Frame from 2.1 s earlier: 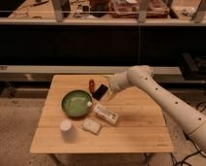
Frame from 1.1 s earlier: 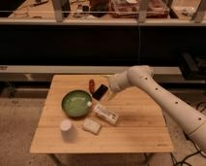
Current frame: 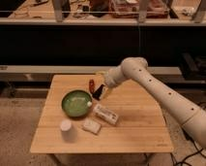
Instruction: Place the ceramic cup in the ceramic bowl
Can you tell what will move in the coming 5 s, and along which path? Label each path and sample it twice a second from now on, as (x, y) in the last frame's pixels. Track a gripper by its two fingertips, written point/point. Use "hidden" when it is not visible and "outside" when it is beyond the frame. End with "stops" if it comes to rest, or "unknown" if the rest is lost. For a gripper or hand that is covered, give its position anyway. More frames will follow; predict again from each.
white ceramic cup: (68, 131) (68, 131) (68, 131) (68, 131) (68, 131) (68, 131) (68, 131) (68, 131) (68, 130) (67, 127) (67, 125)
robot's right gripper: (98, 76)/(101, 97) (89, 83)/(92, 104) (88, 89)/(90, 110) (84, 98)/(88, 119) (78, 108)/(83, 129) (73, 115)/(79, 137) (70, 117)/(75, 138) (69, 119)/(74, 140) (66, 121)/(72, 143) (65, 127)/(68, 139) (65, 127)/(66, 131)

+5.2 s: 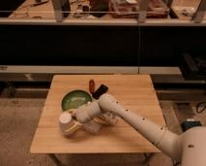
white ceramic cup: (67, 124) (73, 111) (78, 105) (77, 103) (76, 101) (74, 99) (75, 97) (75, 96) (76, 97) (77, 99) (76, 101)
robot's right gripper: (65, 122)/(66, 126) (70, 109)/(71, 112) (77, 103)/(77, 107) (75, 102)/(75, 106) (74, 100)/(73, 103) (73, 97)/(73, 101) (73, 93)/(72, 101) (74, 92)/(73, 100) (74, 93)/(74, 101) (76, 95)/(75, 106) (76, 92)/(75, 110)

